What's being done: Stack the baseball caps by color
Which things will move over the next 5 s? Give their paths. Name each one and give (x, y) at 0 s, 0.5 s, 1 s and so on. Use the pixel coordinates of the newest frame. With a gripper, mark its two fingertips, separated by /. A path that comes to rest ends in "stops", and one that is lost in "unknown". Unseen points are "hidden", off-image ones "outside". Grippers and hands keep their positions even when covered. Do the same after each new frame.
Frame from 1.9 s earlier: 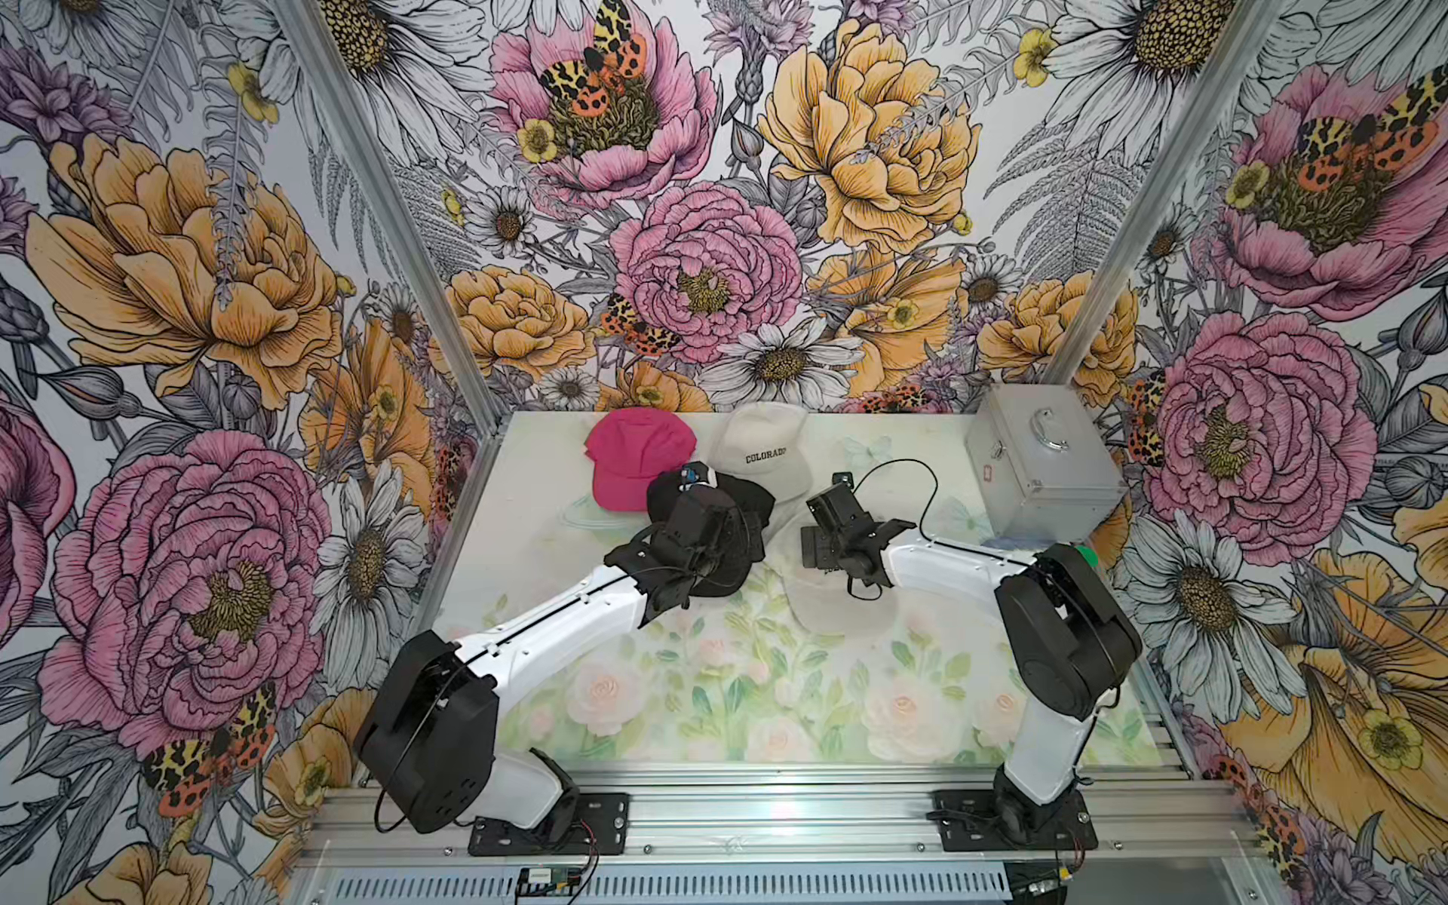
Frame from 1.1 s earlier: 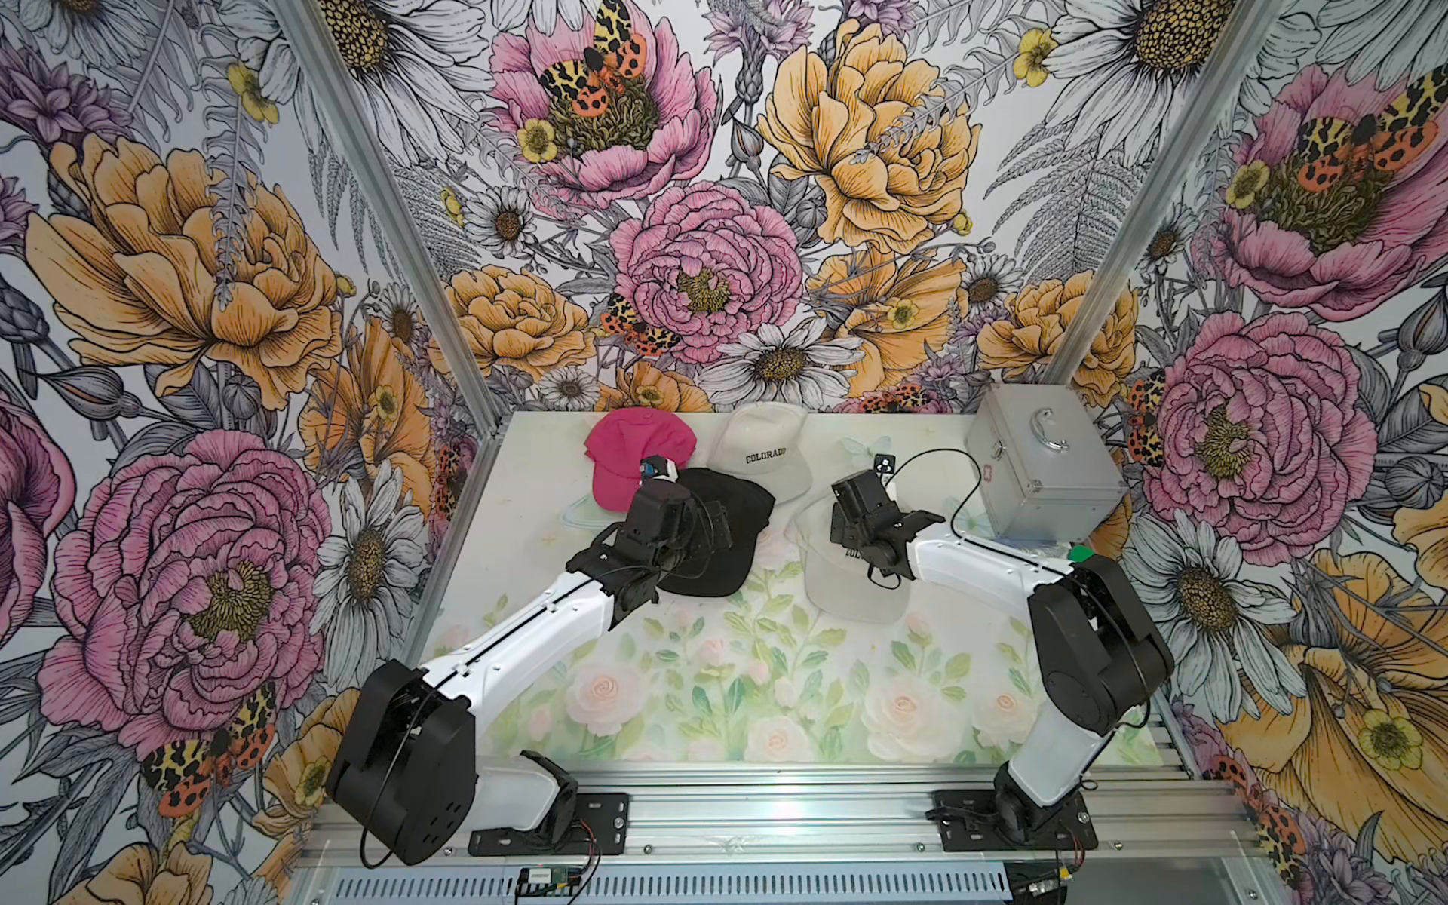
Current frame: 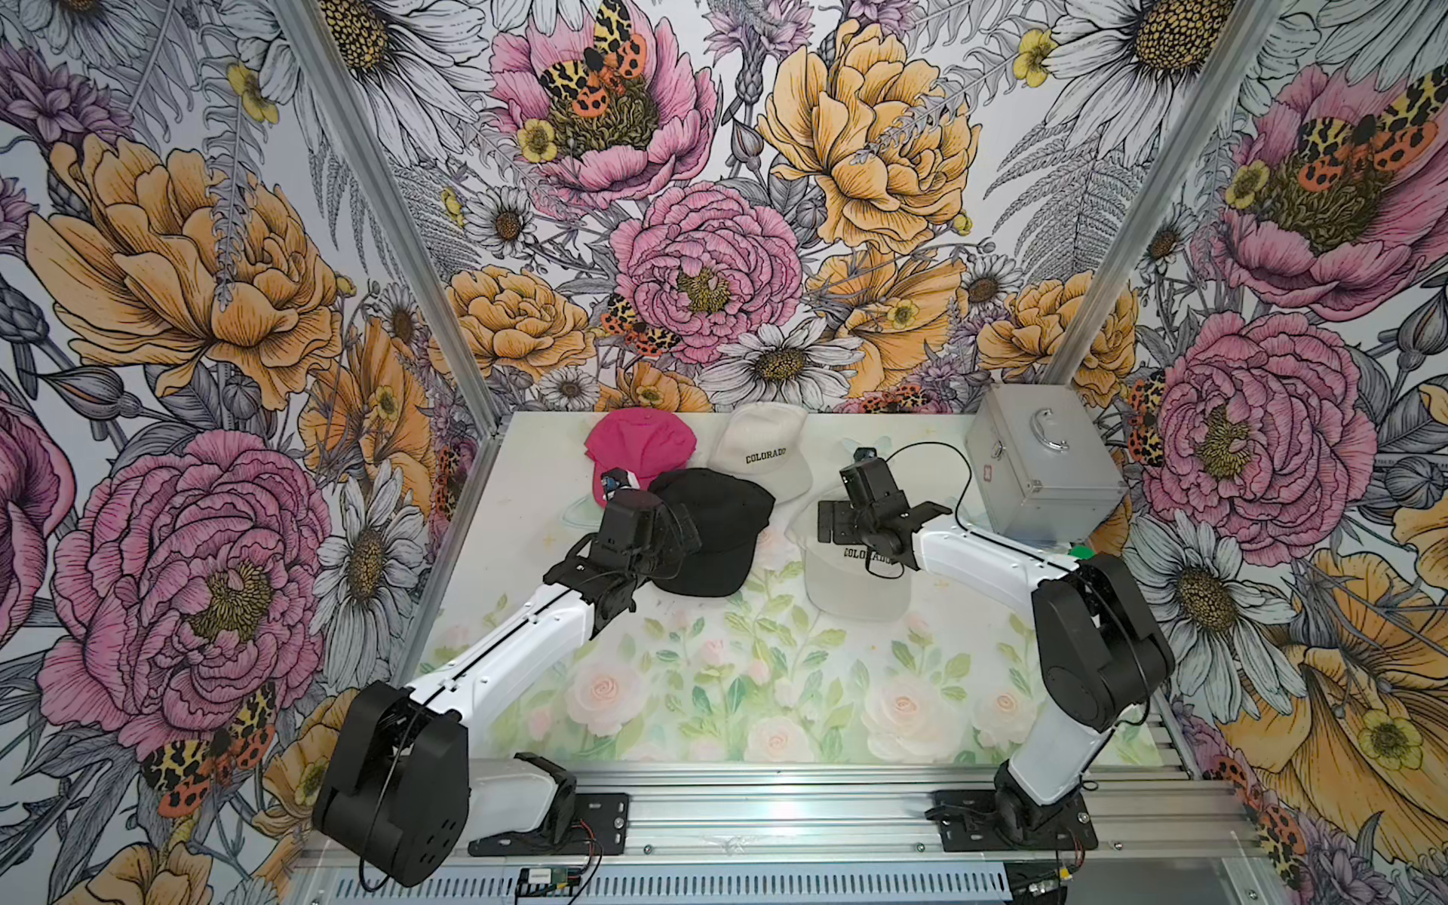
white Colorado baseball cap: (763, 450) (763, 450) (763, 450) (763, 450) (760, 449) (766, 437) (792, 402) (810, 385) (813, 390) (799, 392) (795, 388)
robot's left gripper: (638, 537)/(690, 517) (642, 542)/(694, 522) (641, 543)/(692, 522) (632, 546)/(683, 524) (633, 547)/(683, 526) (632, 551)/(683, 530) (638, 551)/(687, 530) (683, 526)/(727, 507) (765, 479)/(799, 463) (772, 459)/(792, 447) (773, 449)/(778, 446)
robot's right gripper: (823, 517)/(877, 517) (829, 476)/(884, 485) (765, 447)/(799, 467) (774, 475)/(796, 507) (773, 471)/(783, 496) (782, 464)/(782, 466) (817, 418)/(818, 419) (844, 408)/(845, 409) (836, 436)/(836, 438) stops

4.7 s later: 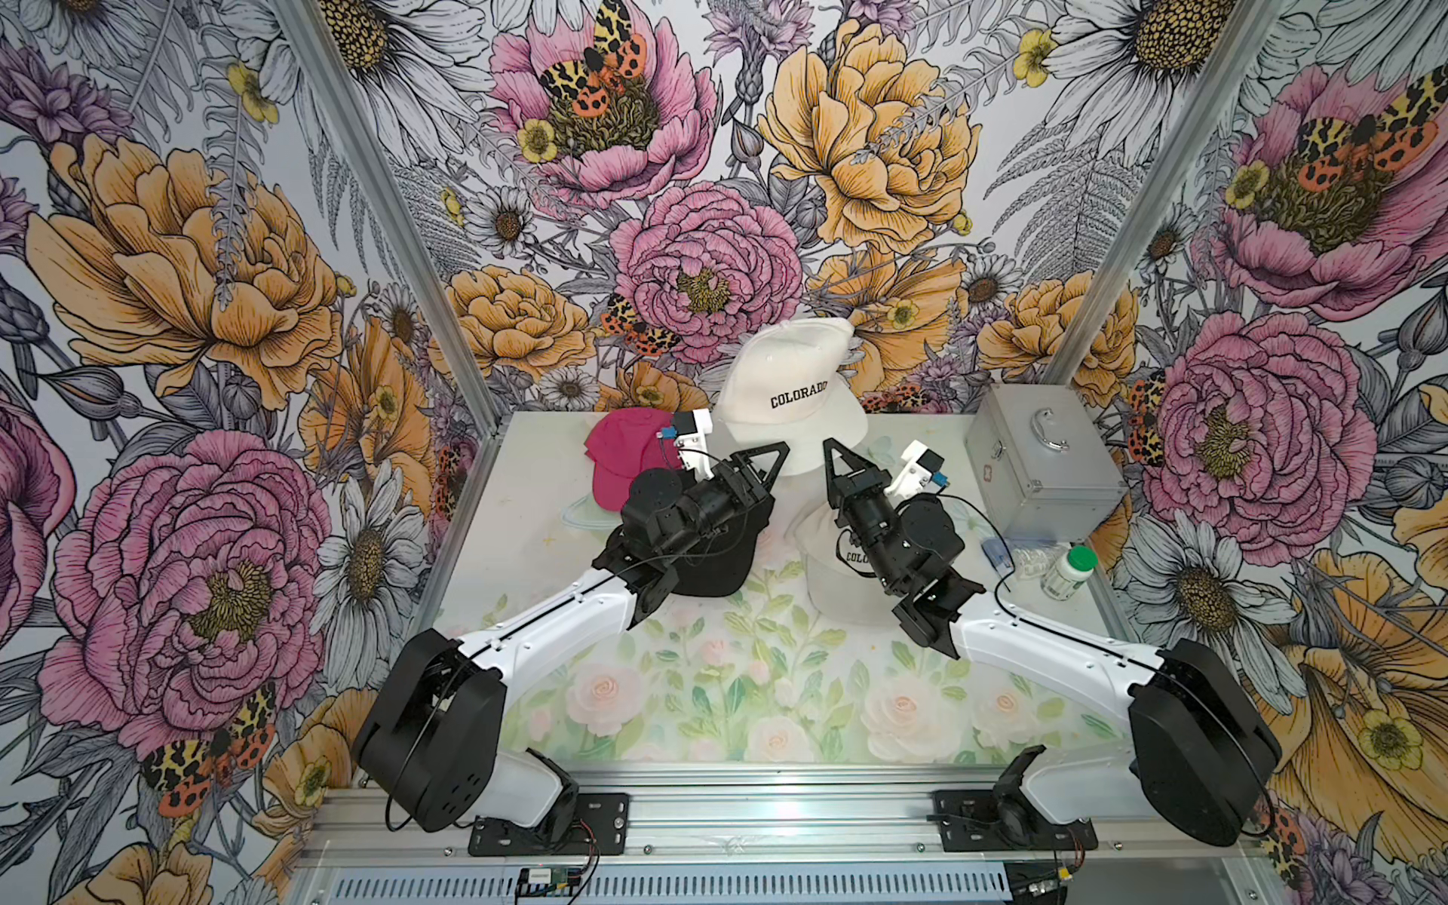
white Colorado baseball cap: (792, 394) (797, 382) (800, 396) (802, 427) (808, 457) (811, 467) (818, 483) (817, 489) (814, 495) (814, 492) (816, 481)
robot's left gripper: (773, 456)/(788, 447) (778, 438)/(778, 437) (741, 436)/(743, 436) (724, 479)/(726, 481) (732, 499)/(734, 502) (734, 503)/(736, 505) (738, 512)/(739, 514) (733, 499)/(734, 501) stops
robot's right gripper: (830, 441)/(829, 442) (831, 436)/(831, 437) (859, 432)/(872, 461) (866, 438)/(918, 428) (853, 486)/(896, 437) (845, 504)/(879, 446) (836, 527)/(845, 468) (811, 566)/(807, 511) (812, 609)/(807, 555) (833, 595)/(837, 534) (841, 534)/(854, 476)

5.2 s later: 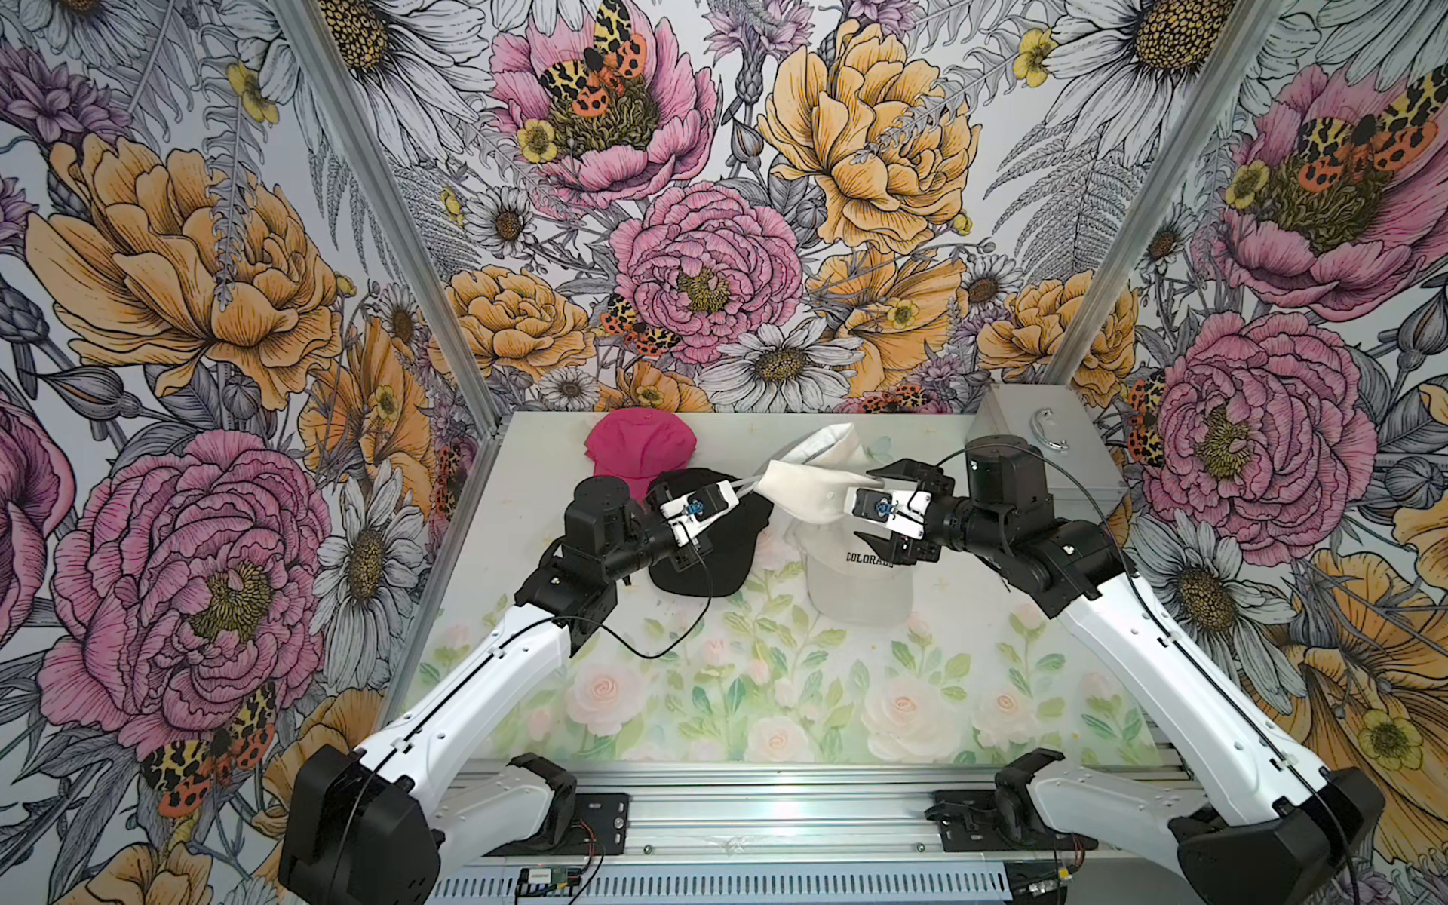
white Colorado baseball cap: (817, 477) (819, 486) (823, 493) (823, 495) (825, 553) (809, 614) (791, 636) (789, 631) (781, 621) (787, 605) (824, 570)
robot's left gripper: (731, 499)/(732, 501) (736, 506)/(737, 508) (736, 506)/(737, 508) (738, 504)/(739, 506) (717, 477)/(740, 515) (753, 496)/(769, 558) (791, 562)/(790, 611) (802, 600)/(802, 614) (785, 588)/(785, 590) (778, 579)/(777, 581) (810, 541)/(810, 543)
robot's right gripper: (856, 531)/(868, 475) (859, 534)/(867, 479) (854, 545)/(856, 520) (858, 538)/(859, 534) (851, 543)/(852, 541) (835, 592)/(835, 590) (820, 613)/(820, 611) (816, 611)/(816, 609) (820, 630)/(814, 601) (853, 623)/(851, 610) (868, 572)/(868, 571)

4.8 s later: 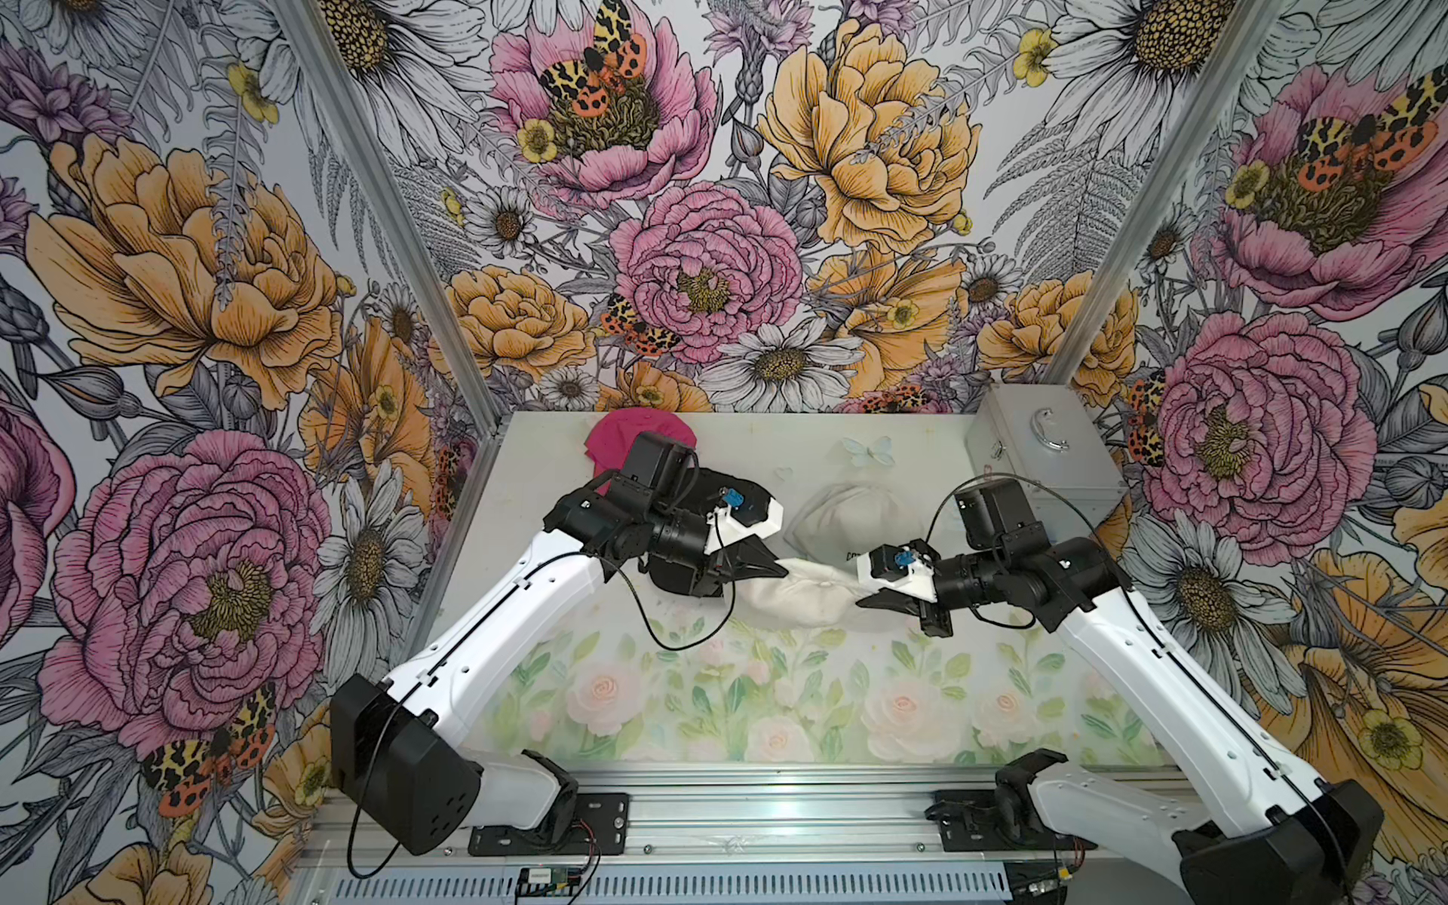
white Colorado baseball cap: (801, 595) (851, 547) (873, 554) (871, 559) (853, 566) (862, 559) stops
robot's left gripper: (787, 571)/(787, 573) (826, 518)/(827, 520) (860, 509)/(861, 509) (857, 520)/(858, 520) (844, 506)/(845, 506) (844, 502)/(847, 502) (837, 491)/(848, 493) (810, 468)/(855, 480) (777, 445)/(830, 452) (754, 468)/(806, 474) (745, 475)/(795, 476)
robot's right gripper: (859, 601)/(859, 599) (890, 556)/(891, 555) (920, 556)/(922, 555) (918, 556)/(926, 555) (912, 527)/(914, 527) (919, 517)/(921, 517) (918, 523)/(939, 522) (934, 518)/(995, 531) (867, 592)/(919, 596) (848, 563)/(902, 571) (842, 568)/(893, 573)

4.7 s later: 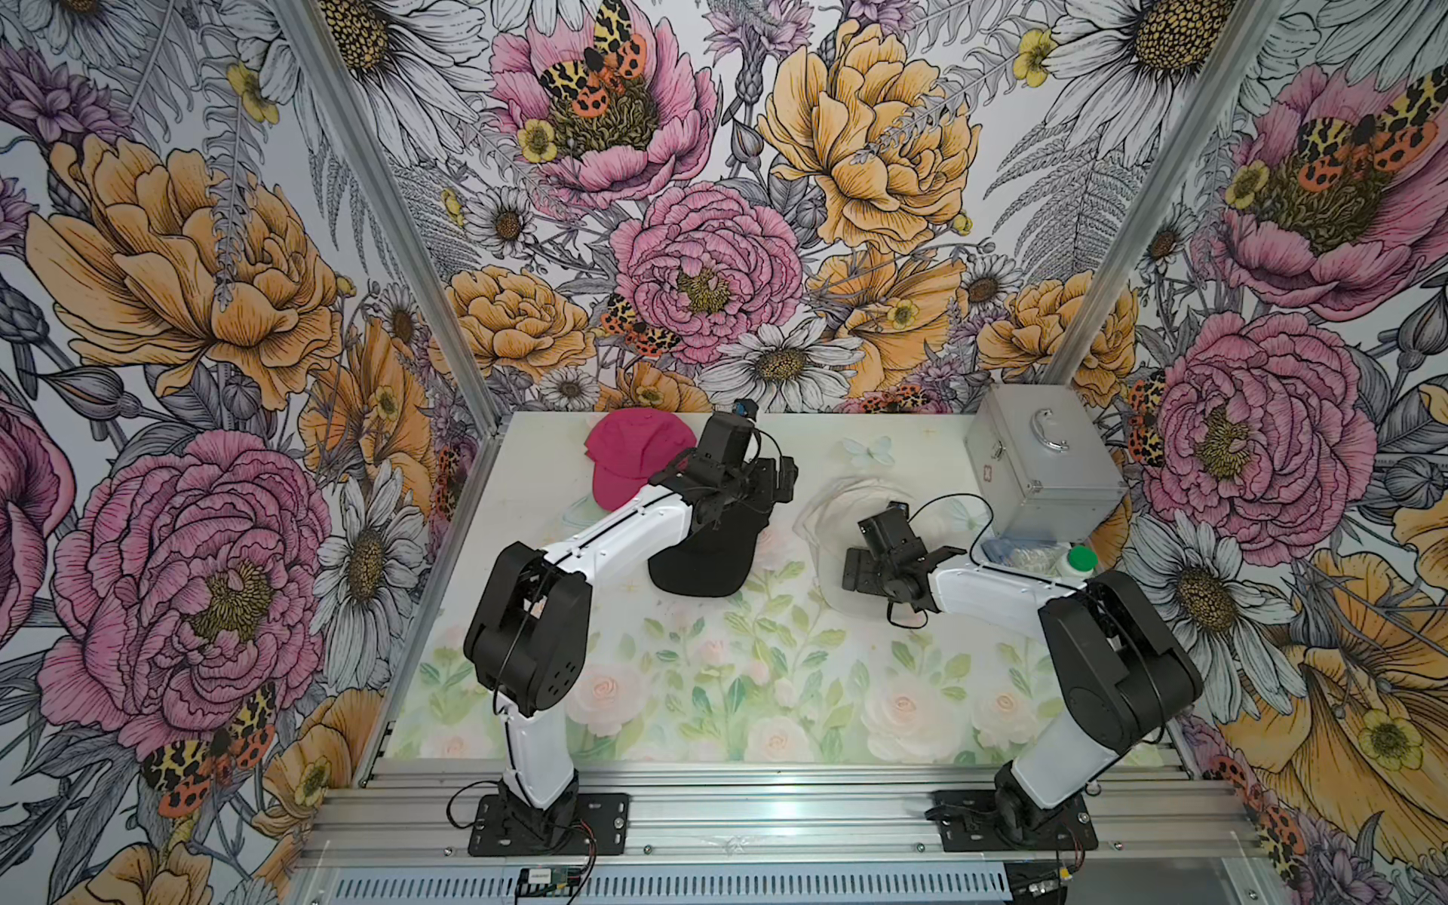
white Colorado baseball cap: (864, 552) (864, 550) (867, 548) (870, 546) (864, 544) (852, 542) (851, 541) (852, 541) (853, 535) (851, 524) (847, 512)
off-white Colorado baseball cap: (858, 545) (858, 543) (859, 542) (861, 541) (857, 540) (850, 538) (848, 536) (848, 536) (848, 531) (845, 520) (840, 510)
robot's left gripper: (744, 468)/(796, 472) (756, 485)/(805, 485) (808, 551)/(856, 552) (796, 567)/(841, 561) (799, 568)/(841, 562) (801, 565)/(841, 559) (794, 571)/(835, 563) (799, 578)/(841, 570) (800, 578)/(842, 569) (801, 563)/(843, 555) (788, 554)/(834, 549)
robot's right gripper: (851, 570)/(902, 578) (840, 569)/(893, 568) (948, 562)/(960, 568) (947, 576)/(948, 576) (919, 552)/(919, 552) (893, 535)/(894, 535) (931, 545)/(945, 555) (898, 631)/(906, 636) (868, 630)/(873, 633) (856, 600)/(861, 603) (844, 582)/(853, 586)

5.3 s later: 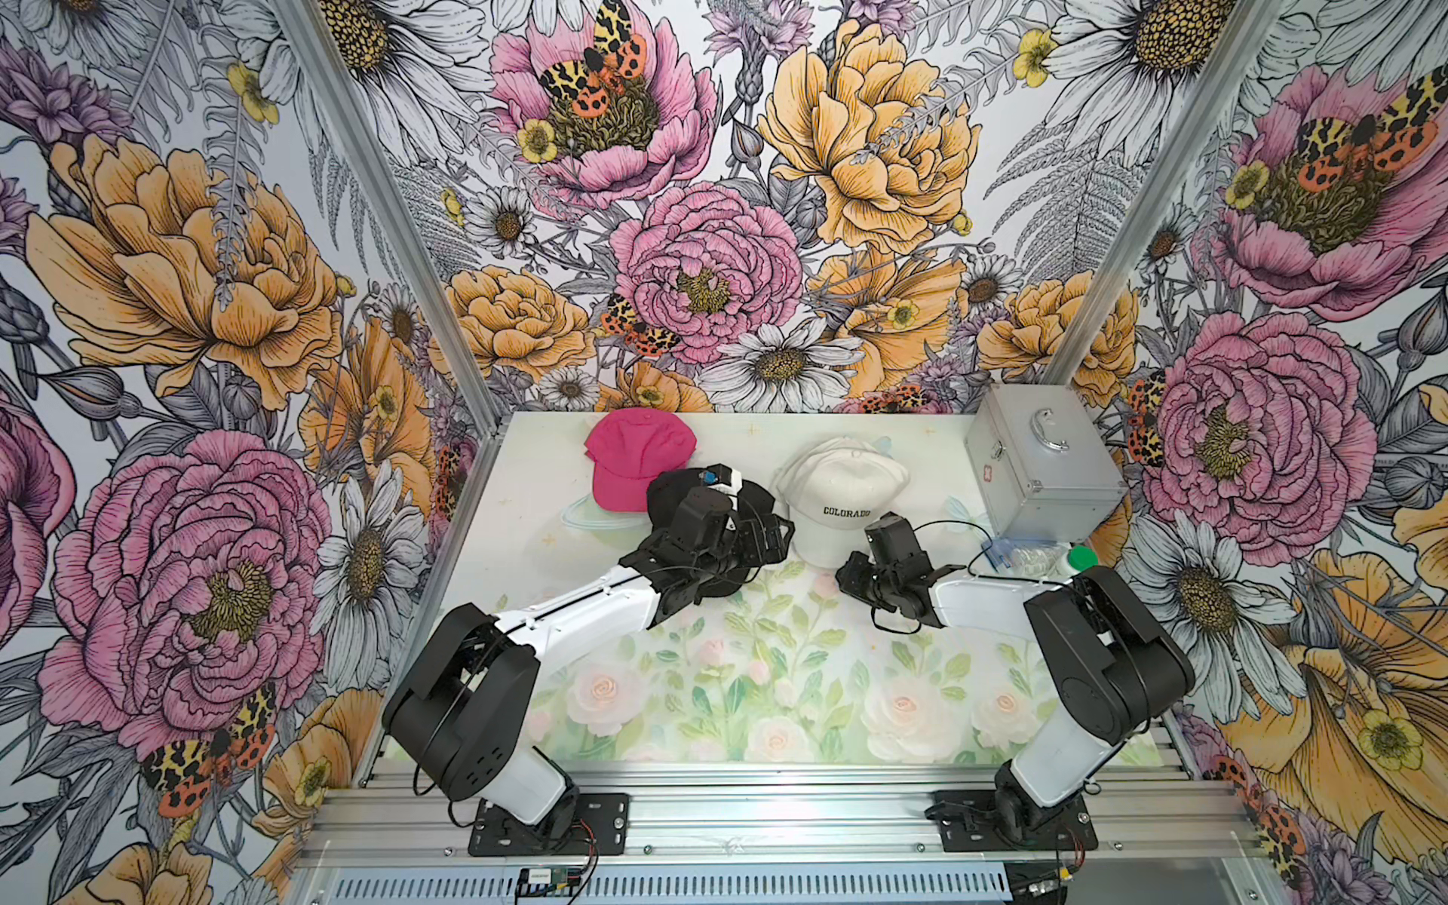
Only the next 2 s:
robot's left gripper: (742, 533)/(790, 527) (623, 528)/(675, 511) (480, 574)/(533, 541) (538, 535)/(592, 524) (554, 527)/(609, 524)
robot's right gripper: (839, 574)/(852, 581) (852, 598)/(878, 610) (938, 533)/(994, 556) (950, 552)/(1008, 562) (934, 525)/(989, 526)

